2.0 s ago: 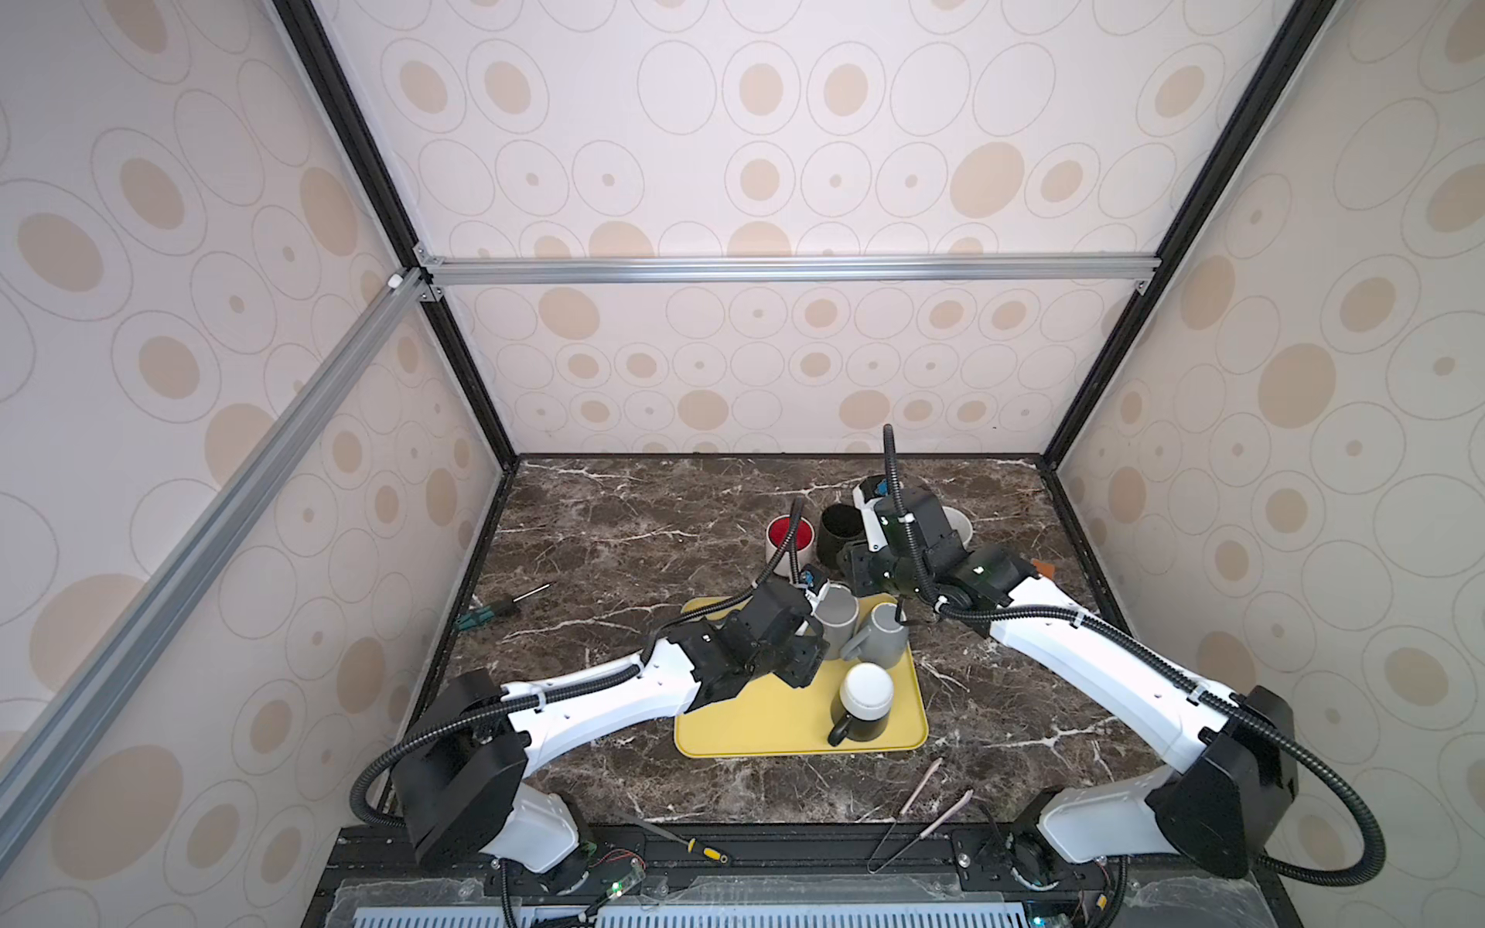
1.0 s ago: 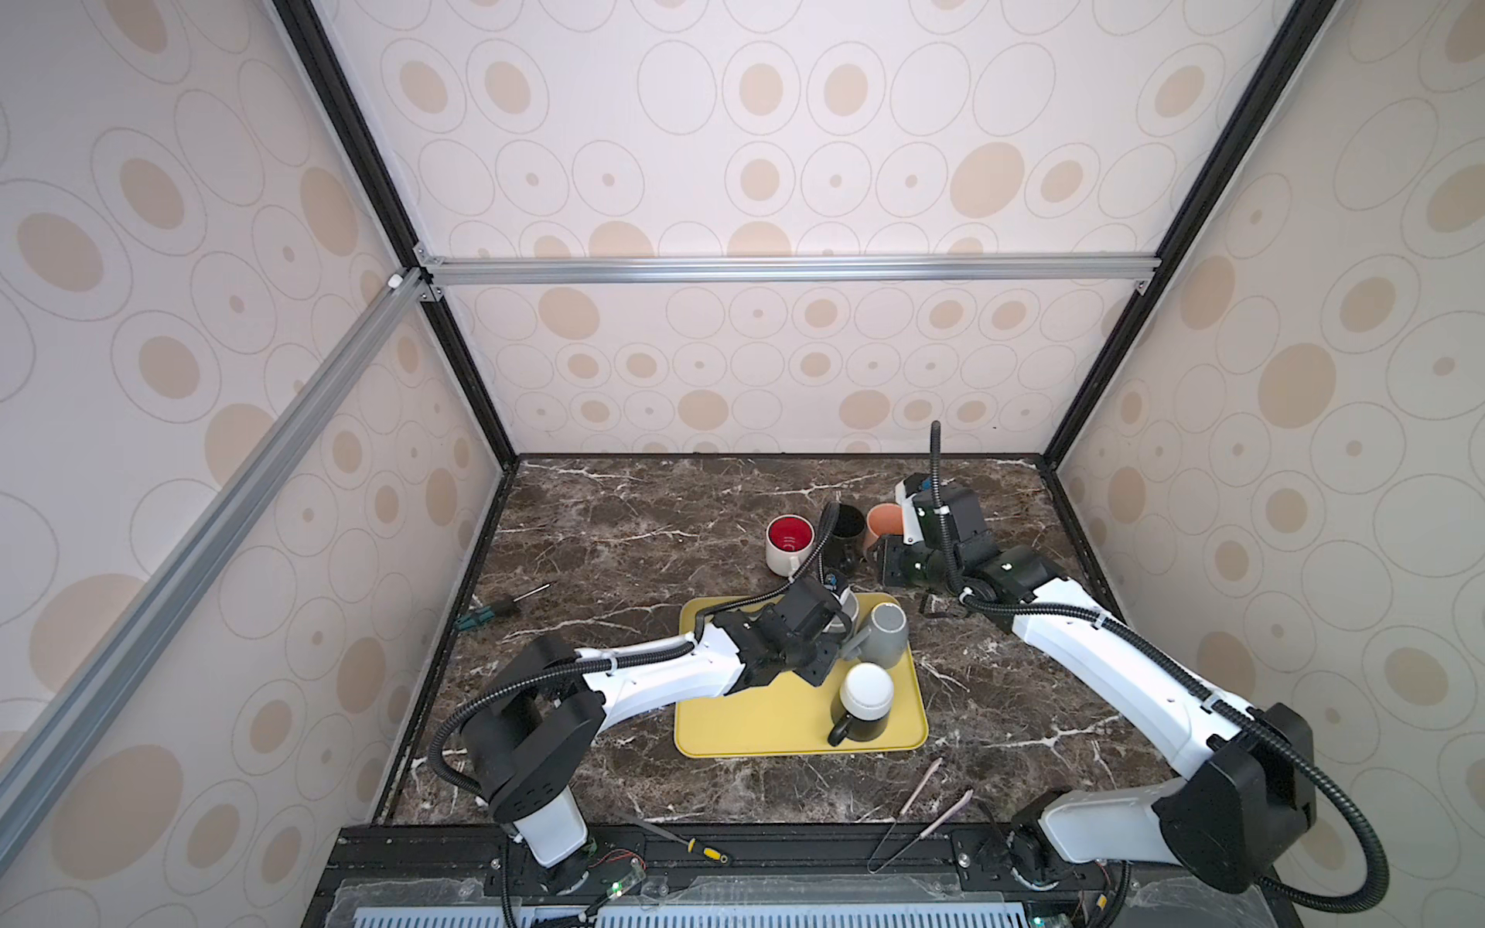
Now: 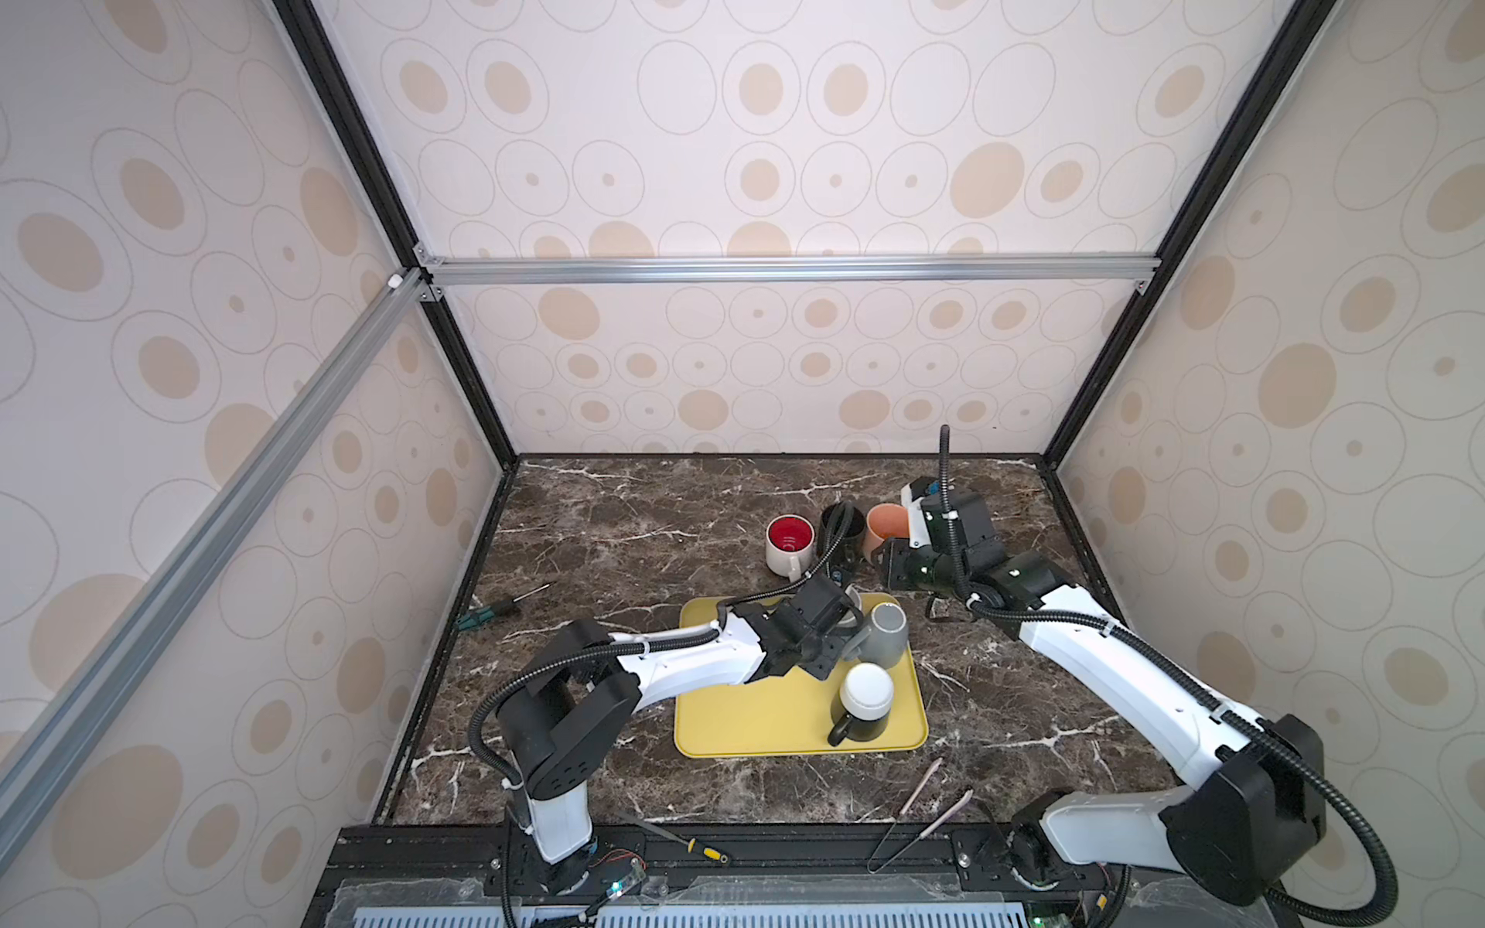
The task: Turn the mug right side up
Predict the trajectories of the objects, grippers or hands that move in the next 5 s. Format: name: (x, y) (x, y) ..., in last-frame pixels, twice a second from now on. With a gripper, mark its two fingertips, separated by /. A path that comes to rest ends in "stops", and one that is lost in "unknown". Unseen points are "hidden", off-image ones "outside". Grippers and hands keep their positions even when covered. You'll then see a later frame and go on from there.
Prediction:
tall gray mug: (833, 617) (831, 614) (828, 610) (801, 570) (755, 491) (725, 452) (726, 438) (724, 436) (722, 436) (714, 442) (726, 461)
robot's left gripper: (814, 635)/(829, 644) (812, 635)/(819, 639) (800, 634)/(808, 639) (786, 598)/(795, 603) (736, 515)/(745, 516) (717, 485)/(720, 483) (720, 469)/(721, 468) (720, 472)/(721, 470) (719, 473)/(719, 472) (717, 475)/(717, 474) (656, 519)/(690, 496)
robot's right gripper: (872, 550)/(891, 551) (871, 553)/(889, 554) (868, 553)/(886, 554) (871, 542)/(888, 543) (849, 521)/(863, 521) (811, 490)/(816, 491) (779, 479)/(782, 481) (759, 475)/(761, 476) (747, 476)/(748, 478) (741, 475)/(741, 475) (749, 482)/(751, 483)

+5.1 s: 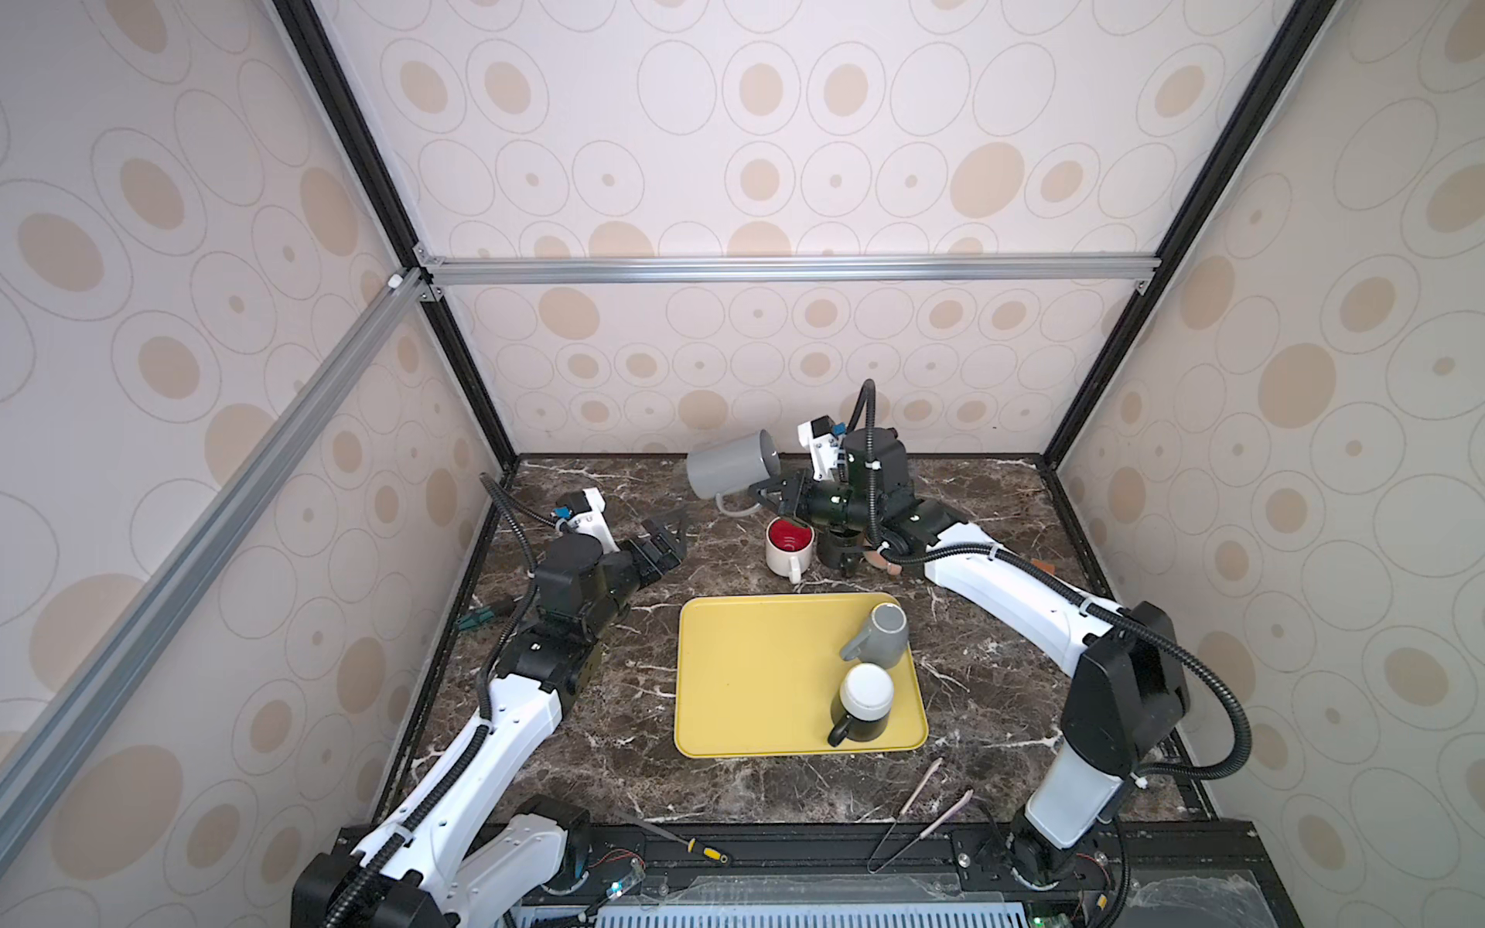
tall gray mug: (731, 466) (724, 487) (734, 520) (738, 531) stops
robot's left gripper: (638, 538)/(681, 513) (613, 538)/(666, 520) (617, 546)/(670, 529) (620, 555)/(673, 538) (621, 559)/(673, 542) (620, 560)/(672, 544) (621, 564)/(674, 549) (620, 566)/(673, 552) (640, 569)/(692, 562) (689, 591)/(742, 599) (707, 607)/(759, 623)
robot's right gripper: (750, 487)/(753, 488) (738, 504)/(742, 504) (742, 541)/(746, 540) (743, 536)/(748, 536) (743, 542)/(747, 541) (741, 550)/(746, 549) (734, 545)/(746, 542) (727, 545)/(744, 541) (742, 512)/(761, 507) (783, 551)/(800, 546) (804, 546)/(821, 542)

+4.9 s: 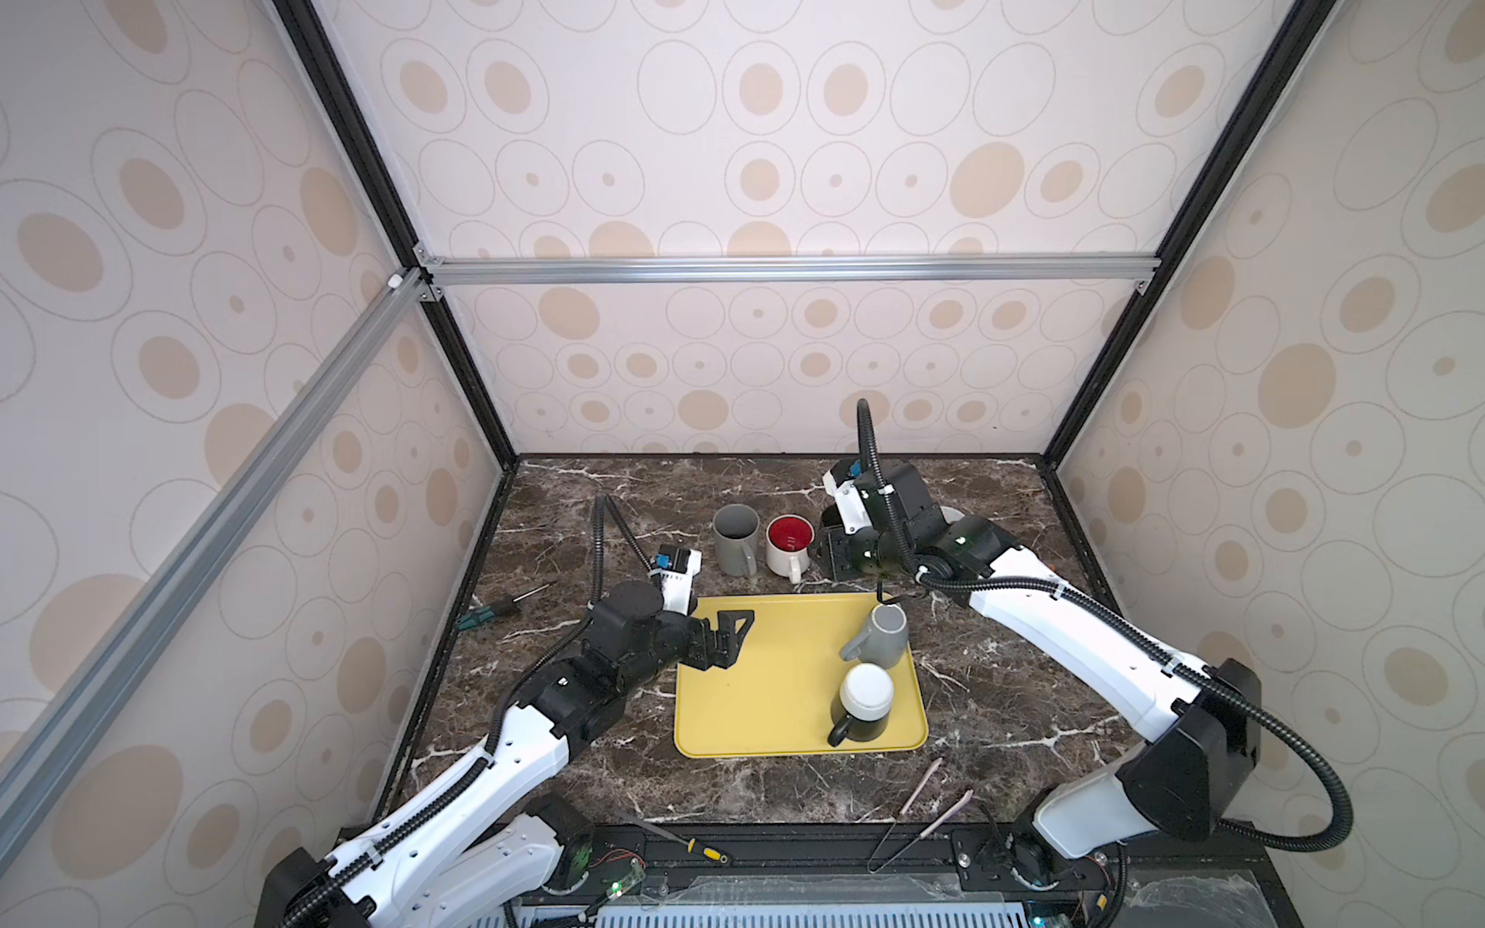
black mug with white base: (863, 703) (863, 703) (863, 703) (863, 703) (863, 703) (863, 703) (863, 702) (862, 698) (825, 645) (765, 563) (729, 502)
robot's left gripper: (701, 603)/(754, 618) (747, 655)/(787, 681) (788, 684)/(816, 710) (826, 702)/(850, 727) (837, 711)/(855, 728) (842, 712)/(854, 723) (840, 713)/(850, 722) (836, 709)/(844, 716) (803, 667)/(813, 673) (740, 591)/(750, 593) (730, 537)/(737, 537)
robot's right gripper: (806, 545)/(823, 542) (820, 553)/(836, 550) (839, 559)/(856, 559) (858, 563)/(874, 564) (861, 560)/(877, 562) (864, 565)/(880, 567) (867, 563)/(883, 565) (866, 564)/(882, 567) (859, 560)/(874, 562) (841, 541)/(851, 542) (805, 529)/(808, 530)

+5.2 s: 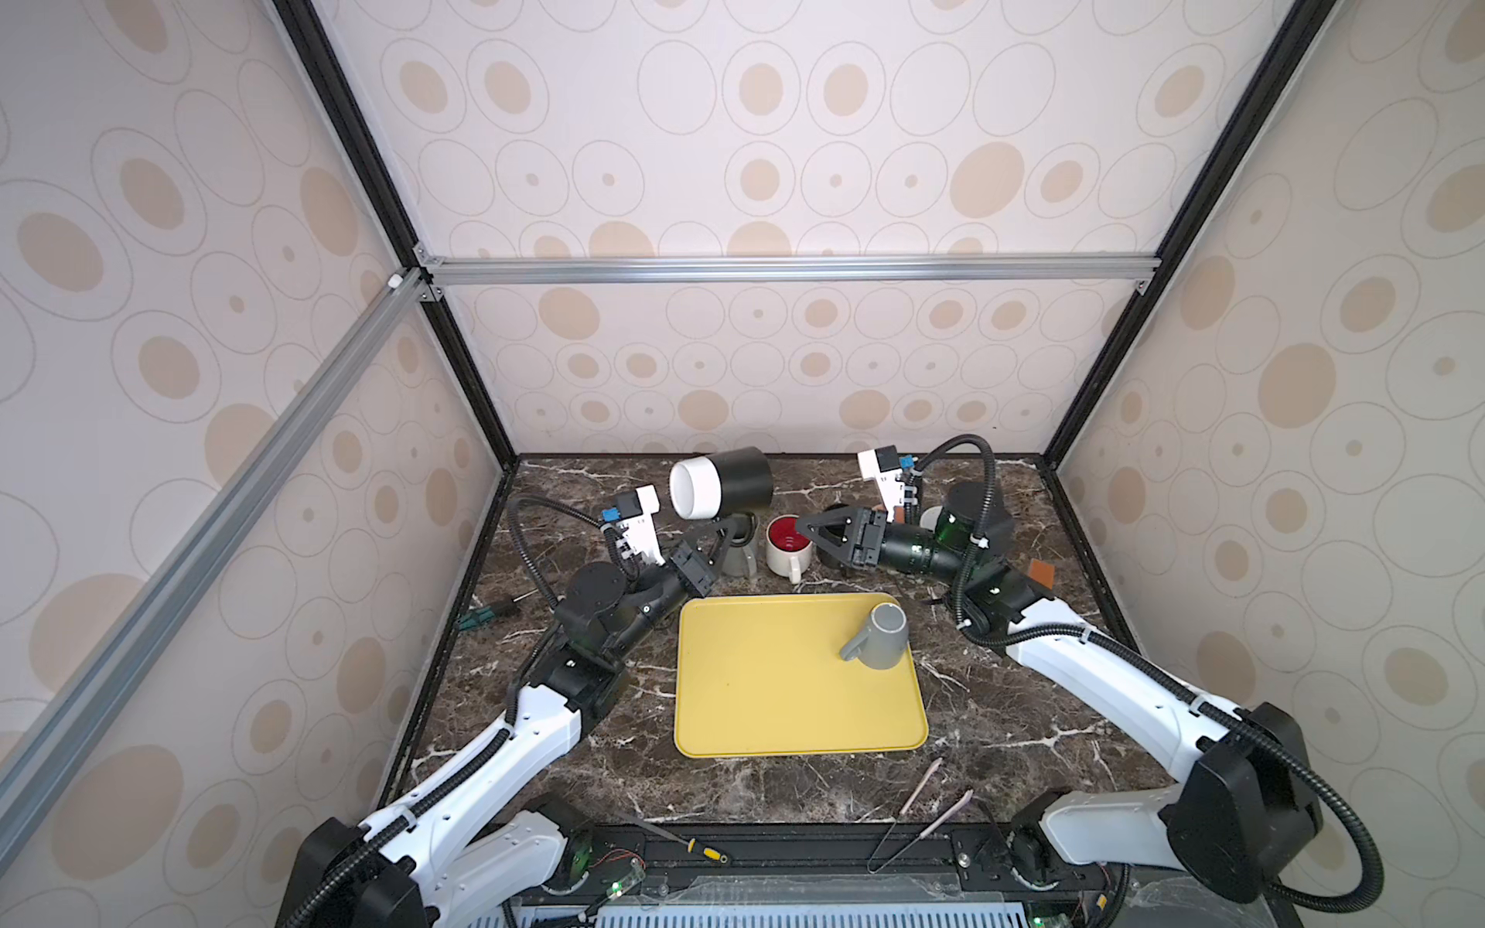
black mug with white base: (722, 485) (729, 460) (731, 457) (730, 457) (725, 454) (713, 455) (690, 469) (672, 504) (678, 524) (684, 532) (684, 537)
robot's left gripper: (728, 523)/(733, 522) (740, 499)/(740, 498) (743, 499)/(742, 499) (743, 500)/(743, 499) (743, 500)/(742, 500) (680, 535)/(716, 531) (612, 558)/(663, 540) (579, 557)/(635, 533) (582, 560)/(638, 537) (590, 563)/(645, 542) (594, 572)/(648, 550)
robot's right gripper: (800, 528)/(802, 530) (786, 521)/(786, 522) (773, 508)/(772, 507) (759, 503)/(758, 503) (752, 500)/(752, 500) (741, 482)/(743, 483) (702, 491)/(707, 492) (674, 521)/(680, 521) (679, 533)/(685, 532) (681, 541)/(687, 540) (684, 548)/(690, 546)

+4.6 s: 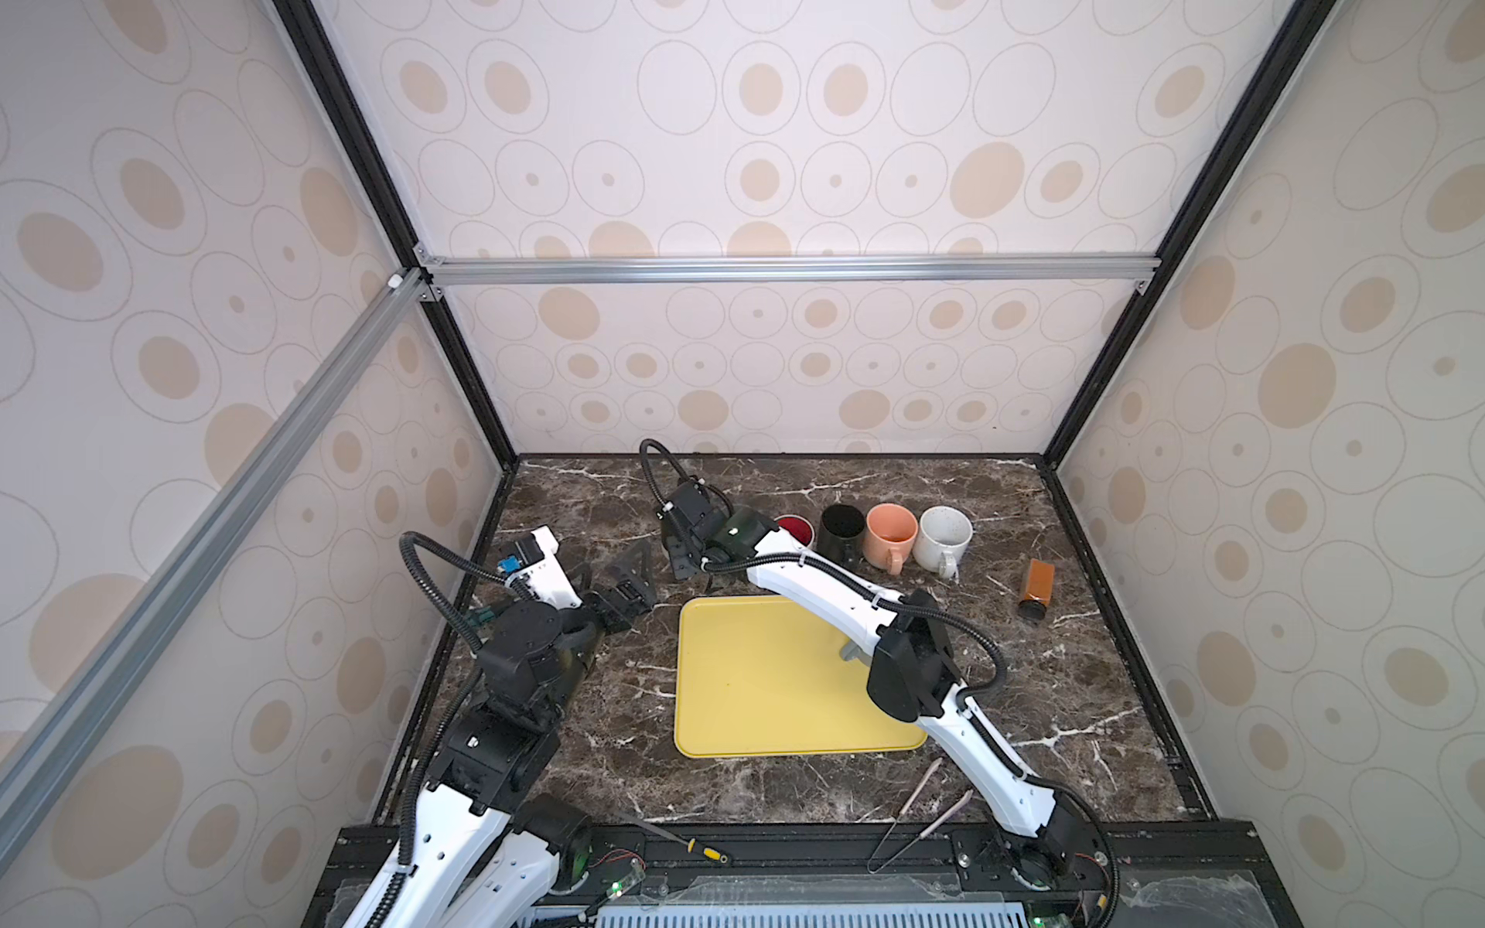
robot's left gripper: (590, 565)/(645, 543) (595, 572)/(649, 551) (594, 574)/(647, 554) (596, 580)/(650, 560) (599, 581)/(651, 560) (605, 580)/(657, 561) (622, 581)/(676, 567) (647, 580)/(702, 576) (679, 588)/(730, 593) (775, 624)/(817, 649) (819, 626)/(851, 657)
robot's right gripper: (683, 544)/(689, 543) (685, 551)/(691, 549) (685, 557)/(691, 556) (690, 555)/(696, 554) (680, 551)/(699, 546) (679, 543)/(702, 538) (701, 514)/(725, 509) (745, 563)/(765, 553) (783, 560)/(801, 555) (842, 547)/(861, 546) (881, 551)/(900, 551)

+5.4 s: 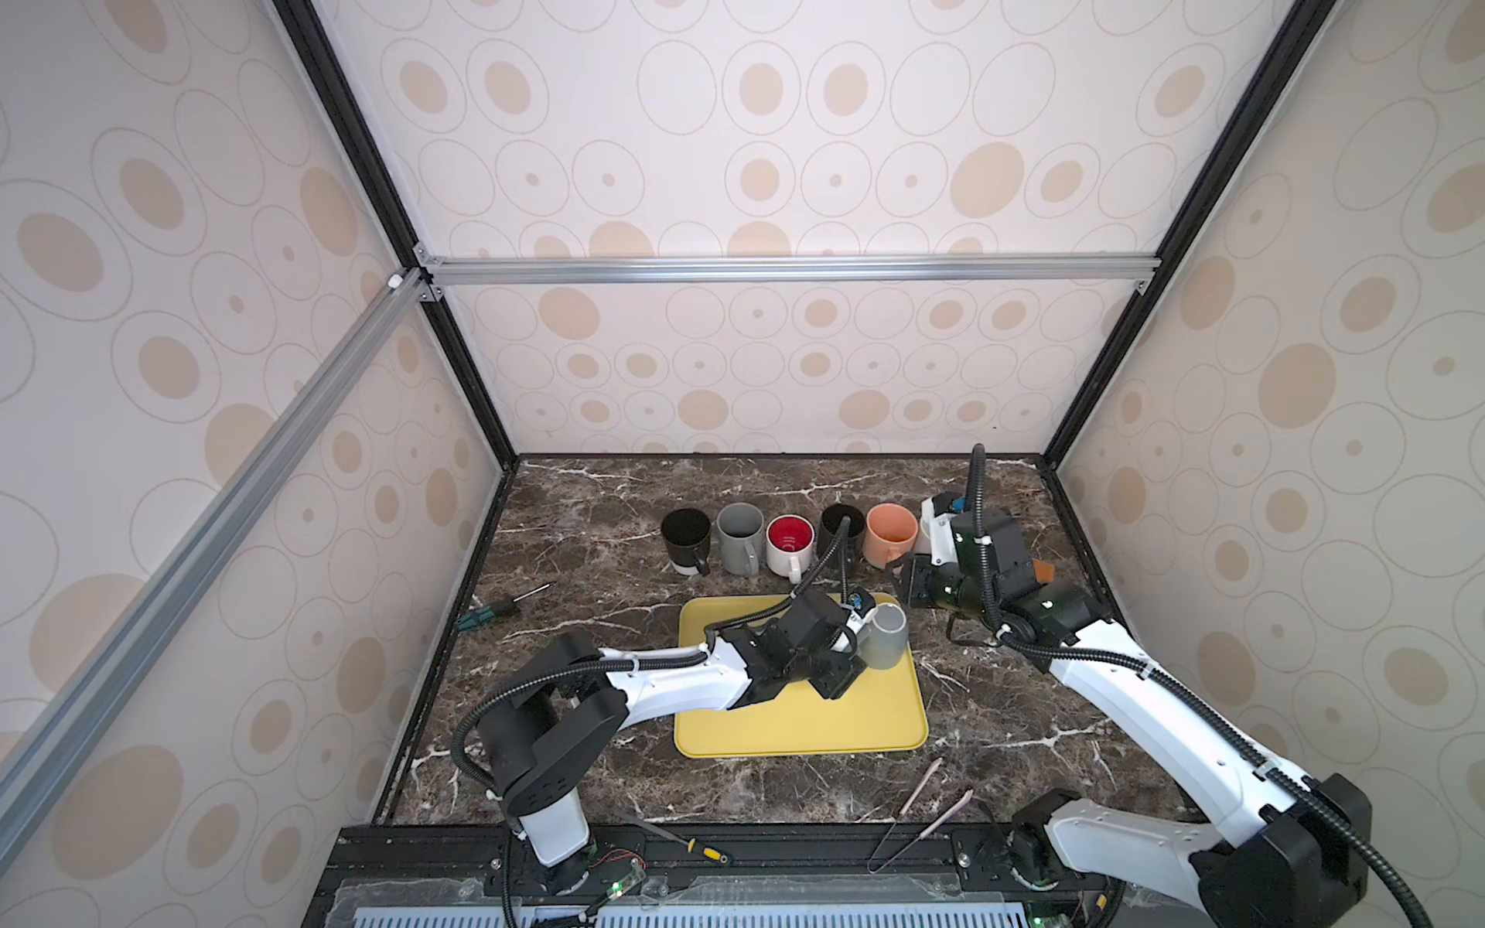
rounded light gray mug: (879, 636) (879, 636) (879, 636) (879, 636) (879, 636) (873, 630) (867, 625) (861, 619) (816, 528) (794, 482) (787, 478)
robot's left gripper: (836, 637)/(865, 667) (845, 636)/(872, 667) (849, 629)/(875, 658) (856, 634)/(873, 654) (858, 637)/(870, 650) (852, 641)/(861, 651) (854, 642)/(860, 649) (834, 632)/(841, 638) (778, 541)/(786, 544) (784, 515)/(788, 516) (782, 509)/(784, 509)
robot's right gripper: (887, 563)/(905, 564) (891, 563)/(909, 564) (890, 565)/(908, 566) (891, 568)/(909, 570) (891, 568)/(909, 570) (891, 568)/(909, 570) (892, 568)/(909, 570) (893, 566)/(910, 568) (883, 555)/(896, 556) (848, 539)/(853, 541) (831, 521)/(832, 523)

